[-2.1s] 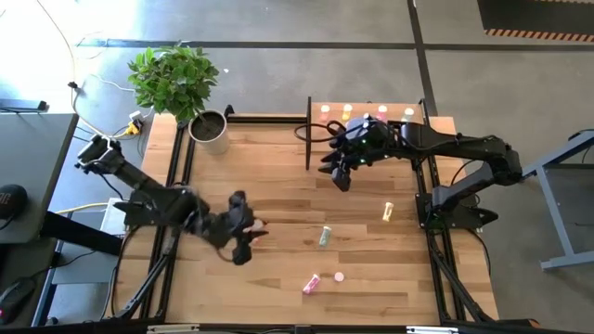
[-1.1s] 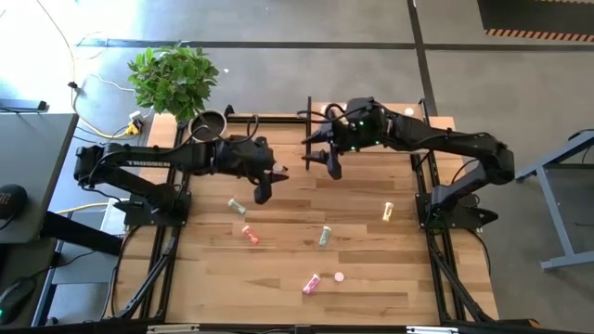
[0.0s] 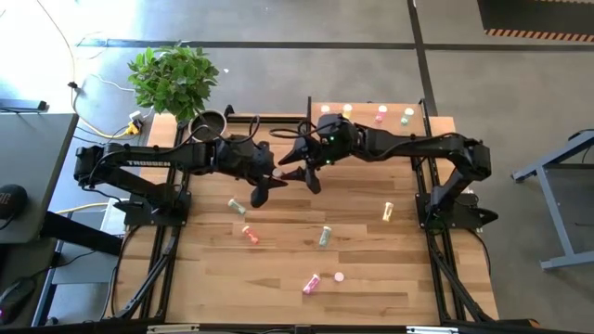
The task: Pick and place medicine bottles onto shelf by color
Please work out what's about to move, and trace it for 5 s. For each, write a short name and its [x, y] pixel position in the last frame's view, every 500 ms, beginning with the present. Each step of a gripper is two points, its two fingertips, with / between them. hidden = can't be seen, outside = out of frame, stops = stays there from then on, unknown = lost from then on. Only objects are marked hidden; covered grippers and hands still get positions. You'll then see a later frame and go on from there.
red medicine bottle with white cap: [277, 176] [272, 195] [274, 202] [277, 205] [279, 203] [279, 202] [280, 202] [285, 195] [296, 180] [307, 165] [317, 150]
robot's left gripper: [288, 178]/[288, 184] [278, 198]/[277, 204] [278, 209]/[277, 215] [282, 208]/[281, 214] [286, 207]/[285, 213] [286, 207]/[285, 213] [286, 206]/[285, 213] [283, 202]/[282, 215] [289, 188]/[288, 201] [293, 173]/[293, 185] [295, 162]/[296, 175]
robot's right gripper: [282, 178]/[280, 165] [284, 186]/[284, 175] [281, 205]/[282, 195] [279, 204]/[280, 194] [279, 206]/[281, 197] [279, 204]/[280, 199] [280, 204]/[281, 199] [284, 202]/[285, 197] [295, 183]/[297, 178] [305, 161]/[306, 156] [337, 121]/[340, 115]

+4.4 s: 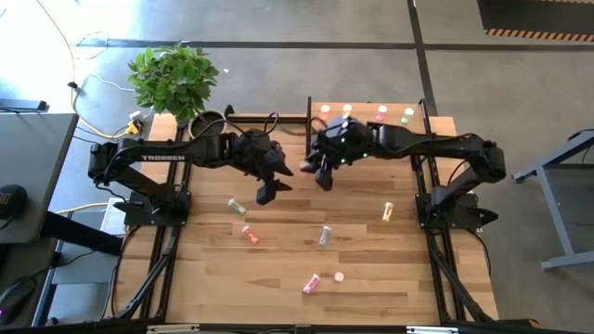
red medicine bottle with white cap: [304, 168] [315, 153] [326, 138] [331, 128] [329, 125] [327, 131] stops
robot's left gripper: [293, 176]/[292, 188] [294, 163]/[295, 176] [296, 154]/[298, 167] [295, 151]/[298, 164] [295, 151]/[298, 164] [295, 151]/[298, 164] [295, 151]/[298, 164] [295, 151]/[298, 164] [293, 153]/[296, 166] stops
robot's right gripper: [302, 169]/[303, 163] [329, 126]/[331, 120] [334, 130]/[337, 125] [325, 133]/[328, 128] [326, 126]/[329, 121] [323, 133]/[326, 128] [323, 134]/[325, 129] [323, 135]/[327, 127] [322, 133]/[327, 125] [323, 132]/[328, 124] [331, 121]/[337, 113]

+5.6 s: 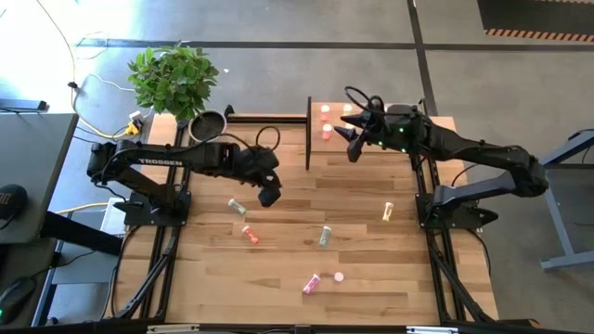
robot's left gripper: [275, 175]/[281, 186] [256, 186]/[268, 190] [237, 191]/[250, 188] [232, 204]/[244, 199] [230, 211]/[242, 205] [233, 210]/[245, 204] [234, 210]/[245, 204] [238, 209]/[244, 206] [239, 209]/[244, 207] [254, 200]/[259, 201] [282, 190]/[286, 194]
robot's right gripper: [335, 127]/[341, 119] [338, 125]/[344, 115] [338, 127]/[343, 116] [338, 127]/[343, 115] [337, 129]/[341, 117] [337, 129]/[341, 118] [337, 129]/[341, 117] [337, 129]/[341, 117] [337, 129]/[341, 117] [336, 129]/[341, 119] [331, 145]/[335, 135]

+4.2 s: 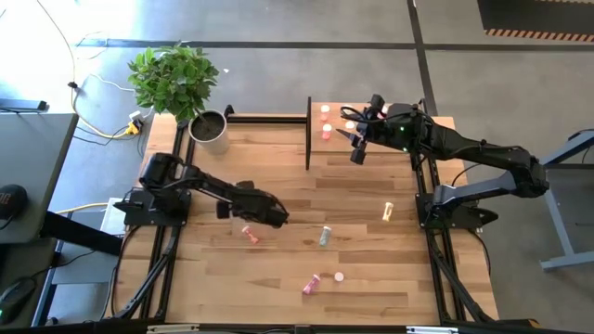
green medicine bottle with white cap: hidden hidden hidden [314, 184] [319, 174] [322, 167] [322, 167] [322, 167] [323, 164] [335, 155] [370, 138]
robot's left gripper: [242, 206]/[247, 206] [265, 196]/[269, 198] [295, 190]/[298, 195] [316, 184]/[318, 190] [324, 174]/[325, 180] [324, 168]/[326, 173] [324, 167]/[326, 173] [323, 163]/[326, 171] [319, 158]/[323, 172] [319, 155]/[323, 171] [315, 141]/[320, 156]
robot's right gripper: [337, 129]/[341, 117] [334, 134]/[339, 124] [330, 153]/[332, 144] [330, 171]/[330, 160] [328, 171]/[327, 159] [326, 167]/[325, 157] [322, 166]/[322, 160] [322, 165]/[322, 160] [322, 162]/[322, 157] [326, 155]/[328, 151] [362, 131]/[367, 127]

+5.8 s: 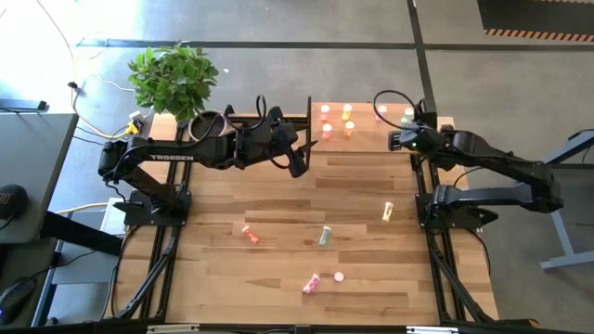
green medicine bottle with white cap: [407, 125] hidden hidden hidden hidden hidden hidden [402, 149] [402, 148] hidden hidden
robot's right gripper: [405, 127]/[412, 126] [408, 127]/[414, 127] [410, 128]/[416, 128] [405, 126]/[411, 127] [406, 126]/[412, 126] [405, 127]/[414, 128] [405, 126]/[416, 127] [402, 127]/[413, 128] [404, 143]/[414, 144] [402, 154]/[412, 156] [397, 159]/[407, 161]

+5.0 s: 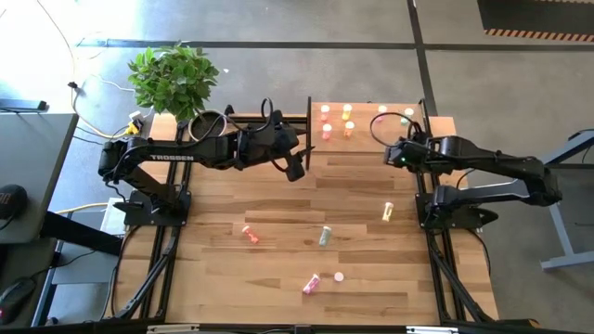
robot's left gripper: [309, 132]/[314, 146] [307, 132]/[313, 146] [307, 131]/[313, 146] [306, 118]/[313, 132] [302, 109]/[309, 122] stops
robot's right gripper: [397, 159]/[407, 161] [389, 180]/[399, 182] [396, 157]/[405, 158] [403, 153]/[413, 156] [402, 154]/[411, 157] [403, 157]/[415, 161] [395, 156]/[410, 161] [396, 154]/[409, 160] [396, 151]/[407, 156] stops

